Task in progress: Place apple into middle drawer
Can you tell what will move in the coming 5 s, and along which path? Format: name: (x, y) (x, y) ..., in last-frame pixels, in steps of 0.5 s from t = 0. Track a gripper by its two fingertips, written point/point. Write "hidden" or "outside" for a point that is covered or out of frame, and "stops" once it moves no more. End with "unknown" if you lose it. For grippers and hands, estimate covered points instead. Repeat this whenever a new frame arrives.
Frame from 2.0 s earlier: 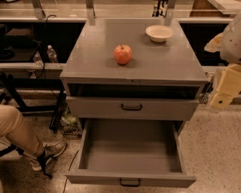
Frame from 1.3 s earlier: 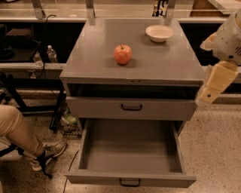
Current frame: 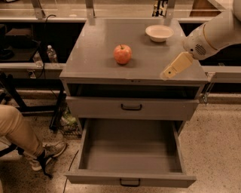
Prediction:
red apple: (123, 54) (123, 54) (123, 54) (123, 54) (123, 54) (123, 54) (123, 54) (121, 54) (122, 52) (133, 54) (148, 63)
robot gripper: (163, 77)/(182, 42) (151, 75)/(171, 43) (138, 72)/(160, 44) (128, 70)/(150, 44) (120, 67)/(142, 44) (115, 65)/(136, 44) (111, 63)/(129, 46) (114, 61)/(121, 49) (115, 60)/(122, 47) (126, 63)/(133, 50) (140, 72)/(148, 58)

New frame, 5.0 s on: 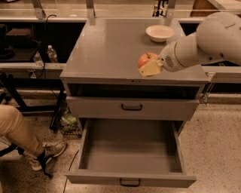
red apple: (148, 63) (152, 73) (155, 83) (161, 103) (163, 116) (164, 126) (160, 130) (149, 139) (141, 141) (134, 143) (128, 144)
robot gripper: (140, 72)/(148, 58) (143, 82)/(151, 67) (146, 91)/(154, 77) (152, 110)/(159, 97) (155, 123)/(161, 110) (155, 133)/(161, 121) (152, 137)/(158, 126) (142, 146)/(147, 134) (135, 149)/(140, 137) (128, 151)/(133, 139) (123, 151)/(127, 139)

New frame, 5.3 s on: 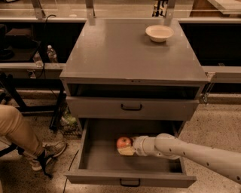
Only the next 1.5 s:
red apple: (124, 144) (122, 150) (120, 157) (118, 161)
robot gripper: (119, 152)/(123, 139) (118, 153)/(127, 138) (117, 154)/(132, 136) (117, 155)/(135, 135)

